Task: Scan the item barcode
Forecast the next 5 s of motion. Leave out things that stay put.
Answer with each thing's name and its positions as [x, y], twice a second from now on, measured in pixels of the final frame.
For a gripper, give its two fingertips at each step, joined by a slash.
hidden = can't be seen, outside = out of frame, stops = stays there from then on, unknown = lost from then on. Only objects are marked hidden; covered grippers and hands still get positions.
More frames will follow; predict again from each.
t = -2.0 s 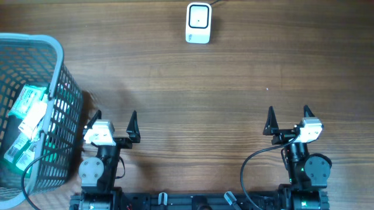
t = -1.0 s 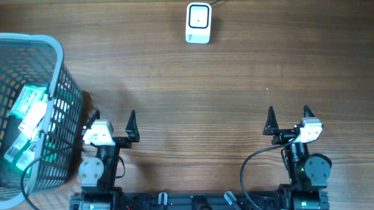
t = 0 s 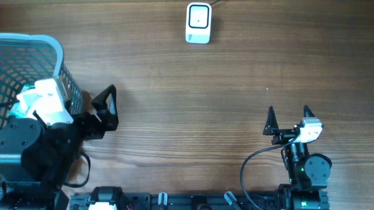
green-lidded jar: hidden hidden hidden hidden hidden [7, 114] hidden [183, 101] [191, 103] [196, 104] [196, 104]
left gripper: [58, 82]/[113, 85] [10, 77]/[38, 75] [0, 115]/[21, 117] [6, 135]/[29, 139] [8, 133]/[28, 142] [30, 96]/[32, 117] [146, 72]/[152, 89] [192, 95]/[180, 109] [176, 63]/[189, 77] [29, 17]/[61, 32] [22, 73]/[38, 103]

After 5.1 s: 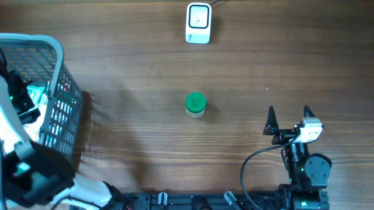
white pouch: [33, 122] hidden hidden hidden hidden [224, 118] stops
left gripper: [20, 85]/[34, 117] [38, 102]/[38, 122] [38, 108]/[38, 120] [44, 111]/[56, 117] [221, 102]/[217, 114] [233, 113]/[221, 123] [123, 51]/[149, 60] [14, 64]/[39, 73] [14, 80]/[29, 95] [29, 88]/[40, 110] [21, 85]/[33, 105]

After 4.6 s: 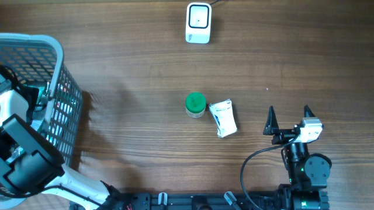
green-lidded jar: [196, 104] [196, 104] [196, 104] [196, 104] [196, 104] [198, 105] [206, 107] [211, 107] stops
teal wipes packet: [27, 102] [27, 102] hidden [26, 97] [66, 84] [121, 82] [177, 109] [180, 111] stops
left gripper: [29, 88]/[40, 110] [17, 84]/[31, 104] [22, 87]/[34, 105] [25, 93]/[31, 102] [57, 86]/[65, 93] [109, 86]/[114, 93] [166, 90]/[173, 99] [102, 69]/[128, 72] [23, 83]/[46, 78] [32, 78]/[54, 81] [31, 74]/[53, 80]

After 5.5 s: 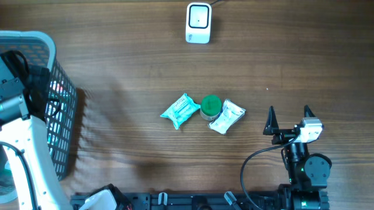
large green and white bag: [30, 131] [28, 130] [28, 130] [29, 130] [29, 130] [28, 129] [28, 127] [27, 124] [27, 128] [27, 134] [27, 134]
left gripper: [26, 71]/[47, 77] [25, 70]/[45, 76] [23, 75]/[43, 81] [20, 85]/[40, 90] outside [13, 110]/[27, 131] [17, 101]/[30, 121] [21, 92]/[33, 110] [21, 88]/[35, 98] [20, 85]/[36, 85] [34, 82]/[44, 96]

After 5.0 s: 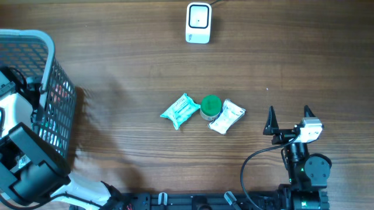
small red and white packet: [58, 93] [57, 90] [34, 78] [113, 75] [191, 86] [196, 89] stops
large green and white bag: [27, 134] [27, 134] [27, 136] [27, 139] [27, 139] [27, 139] [27, 139] [27, 139] [25, 134] [12, 74] [84, 88]
left gripper: [34, 82]/[44, 96] [40, 81]/[48, 95] [23, 73]/[30, 87] [107, 68]/[107, 83] [192, 77]/[184, 90] [102, 33]/[119, 50] [14, 61]/[34, 80] [14, 96]/[25, 114] [27, 96]/[33, 110] [7, 76]/[11, 85] [85, 89]/[85, 99]

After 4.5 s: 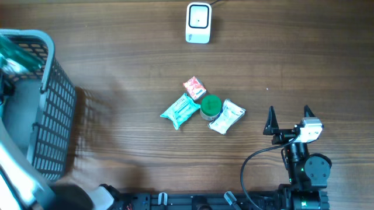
large green and white bag: [7, 73] [79, 87] [151, 101] [170, 104] stops
left gripper: [2, 75]/[6, 85] [80, 88]/[80, 98] [158, 101]/[154, 111] [121, 27]/[152, 24] [0, 35]/[18, 26] outside outside outside [64, 118]/[94, 110] [65, 126]/[95, 112] [71, 126]/[99, 109]

